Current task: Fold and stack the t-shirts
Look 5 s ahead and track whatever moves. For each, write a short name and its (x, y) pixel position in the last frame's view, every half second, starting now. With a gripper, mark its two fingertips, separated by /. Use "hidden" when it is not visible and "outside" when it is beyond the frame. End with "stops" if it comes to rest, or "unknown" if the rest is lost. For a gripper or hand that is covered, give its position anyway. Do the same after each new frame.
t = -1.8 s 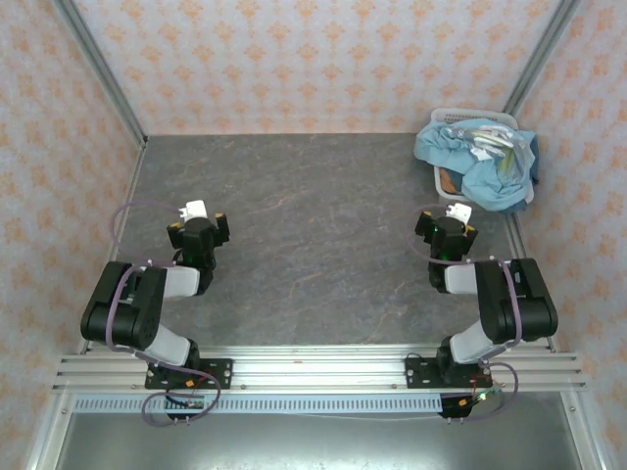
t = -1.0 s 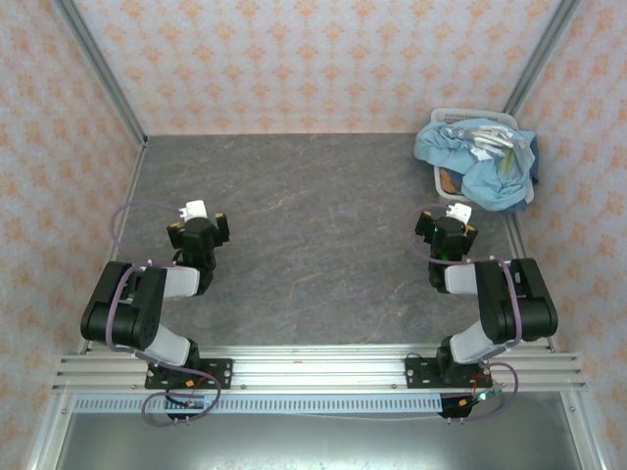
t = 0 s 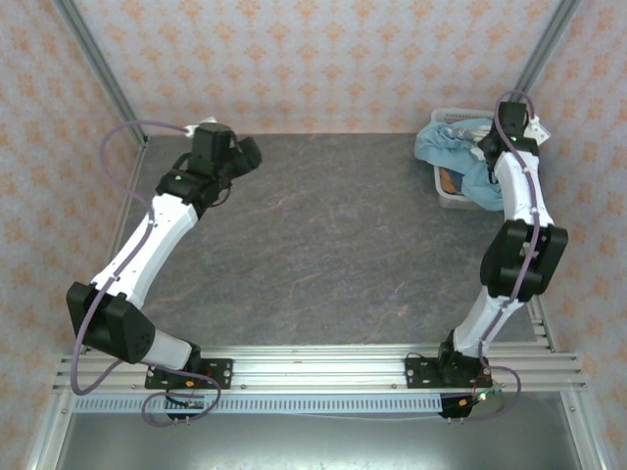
light blue printed t-shirt: (478, 160) (473, 153) (427, 155) (322, 200) (280, 232) (280, 231) (281, 231) (266, 226) (256, 228) (250, 233) (250, 230)
robot's left gripper: (218, 162)/(248, 148) (247, 177)/(265, 171) (237, 182)/(253, 177) (183, 191)/(204, 181) (249, 240)/(277, 245) (314, 243)/(336, 256) (315, 237)/(316, 238) (225, 207)/(225, 207) (174, 231)/(175, 231) (172, 234)/(173, 234) (171, 208)/(172, 208)
robot's right gripper: (497, 146)/(522, 172) (504, 157)/(505, 157) (467, 62)/(467, 63) (281, 171)/(292, 173) (344, 198)/(362, 207) (406, 206)/(423, 221) (409, 212)/(425, 226) (370, 206)/(387, 217) (299, 192)/(317, 201) (297, 188)/(298, 189) (325, 166)/(325, 166)

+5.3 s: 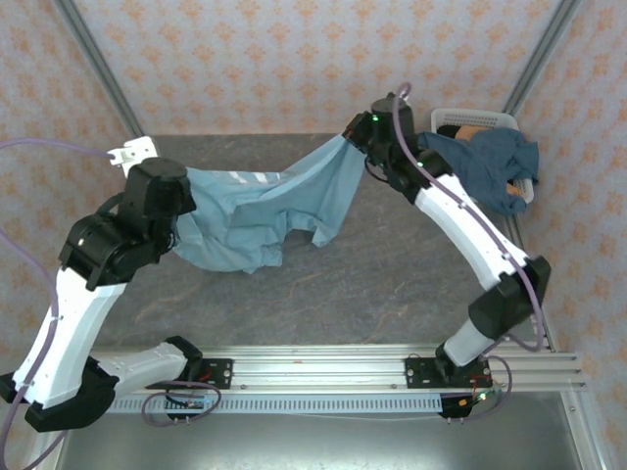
light blue printed t-shirt: (266, 208) (282, 190) (306, 196) (303, 216) (298, 215) (298, 215) (298, 219) stops
robot's left gripper: (161, 177)/(162, 177) (109, 143)/(110, 143) (193, 93)/(194, 92) (213, 171)/(232, 164) (173, 275)/(187, 266) (195, 273)/(195, 273) (189, 269)/(190, 269) (183, 278)/(184, 277) (171, 290)/(191, 276) (194, 292)/(195, 291) (190, 284)/(190, 283)
robot's right gripper: (354, 123)/(355, 123) (431, 98)/(431, 98) (423, 74)/(423, 74) (387, 144)/(400, 154) (373, 240)/(386, 249) (377, 265)/(386, 271) (400, 250)/(401, 250) (406, 242)/(406, 242) (393, 248)/(399, 251) (389, 281)/(403, 289) (386, 296)/(399, 311)

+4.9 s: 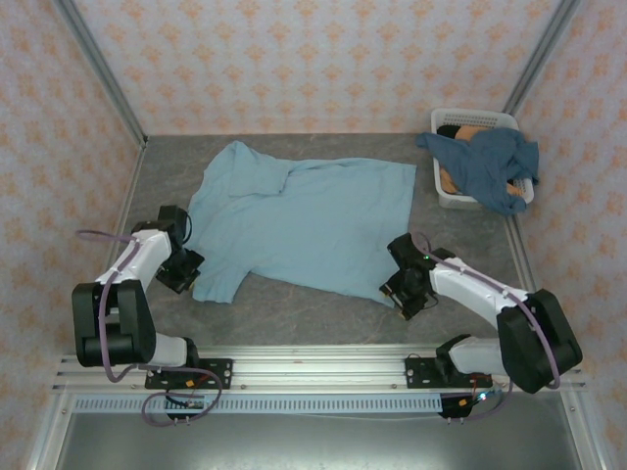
light blue printed t-shirt: (298, 222) (298, 222) (298, 222) (296, 213) (294, 200) (277, 162) (253, 165) (279, 182) (299, 204) (318, 226) (329, 239)
robot's left gripper: (190, 284)/(190, 283) (190, 284)/(190, 283) (190, 282)/(190, 282) (190, 280)/(191, 280) (189, 212)/(189, 212) (113, 114)/(113, 114) (96, 30)/(96, 29) (128, 10)/(129, 9) (163, 55)/(163, 55) (236, 272)/(236, 271) (230, 286)/(231, 285)
robot's right gripper: (387, 296)/(400, 311) (388, 286)/(396, 299) (382, 286)/(391, 303) (381, 293)/(387, 309) (390, 197)/(390, 197) (426, 130)/(426, 130) (420, 79)/(420, 79) (404, 57)/(404, 57) (431, 61)/(431, 61) (442, 231)/(442, 231) (446, 280)/(446, 280)

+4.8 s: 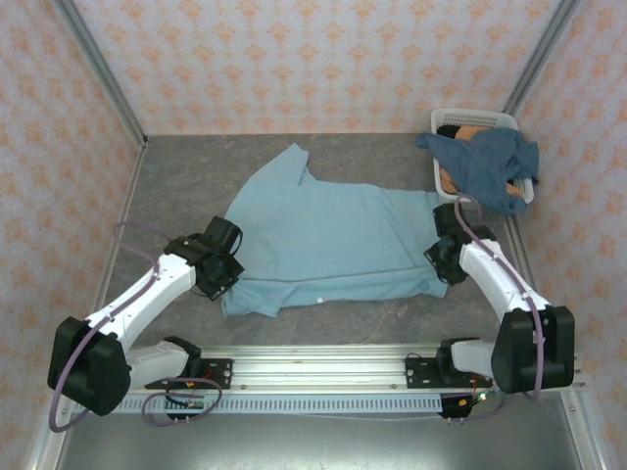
light blue printed t-shirt: (328, 238) (329, 241) (329, 245) (329, 245) (329, 246) (328, 247) (309, 246) (306, 246) (305, 247) (303, 239) (301, 228)
robot's left gripper: (229, 282)/(229, 282) (231, 288)/(232, 288) (238, 291)/(238, 290) (227, 282)/(243, 270) (249, 195)/(254, 191) (239, 201)/(240, 201) (203, 211)/(204, 210) (235, 169)/(238, 165) (222, 187)/(223, 187) (217, 186)/(218, 185) (229, 154)/(232, 148)
robot's right gripper: (444, 268)/(445, 268) (451, 288)/(451, 288) (451, 321)/(451, 321) (443, 317)/(451, 330) (433, 259)/(444, 271) (417, 231)/(429, 242) (381, 207)/(393, 215) (378, 193)/(389, 198) (388, 197)/(398, 203) (386, 196)/(397, 202) (376, 174)/(386, 182)

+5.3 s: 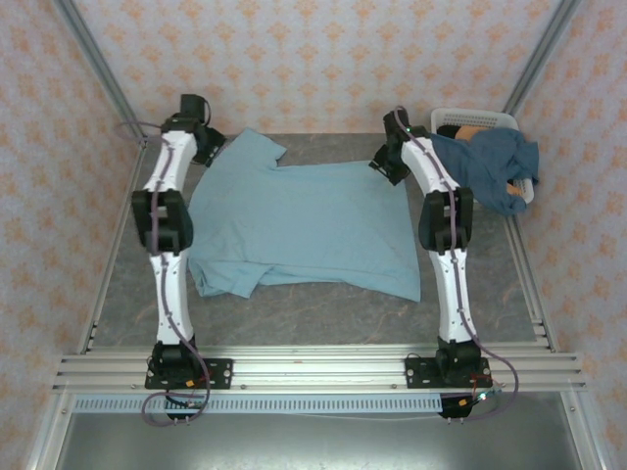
light blue printed t-shirt: (299, 219) (299, 219) (299, 219) (299, 219) (294, 230) stops
robot's left gripper: (210, 158)/(218, 146) (190, 264)/(197, 255) (205, 277)/(209, 273) (206, 279)/(207, 279) (199, 330)/(199, 330) (199, 325)/(199, 325) stops
robot's right gripper: (376, 170)/(388, 179) (383, 215)/(396, 227) (396, 265)/(409, 277) (410, 274)/(422, 287) (407, 269)/(418, 280) (351, 244)/(363, 251) (362, 240)/(377, 248) (414, 295)/(426, 308) (411, 297)/(419, 309) (414, 309)/(416, 311) (424, 297)/(424, 297)

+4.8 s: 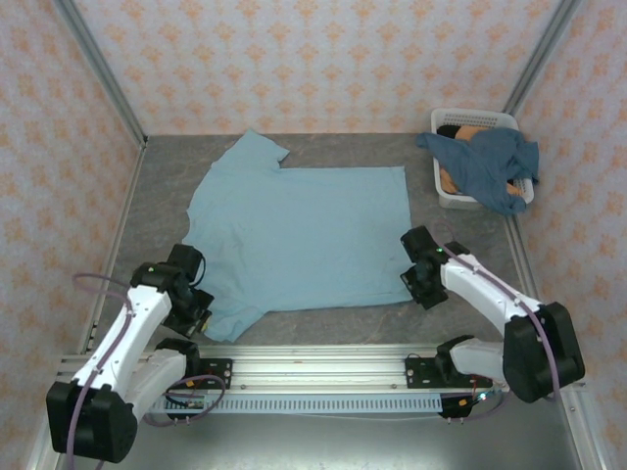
light blue printed t-shirt: (293, 236) (295, 231) (297, 225) (299, 221) (299, 218) (299, 215) stops
robot's left gripper: (203, 325)/(203, 324) (202, 330)/(202, 330) (211, 267)/(212, 266) (215, 234)/(215, 234) (216, 221)/(216, 221) (214, 211)/(215, 211) (215, 206)/(216, 206) (215, 202)/(217, 201) (172, 248)/(194, 234) (182, 281)/(200, 267) (195, 275)/(202, 268)
robot's right gripper: (418, 295)/(418, 295) (427, 297)/(427, 297) (424, 290)/(424, 290) (419, 266)/(420, 266) (417, 258)/(417, 258) (417, 248)/(417, 249) (415, 246)/(416, 246) (413, 241)/(413, 241) (414, 225)/(428, 237) (414, 268)/(429, 282) (413, 266)/(424, 279)

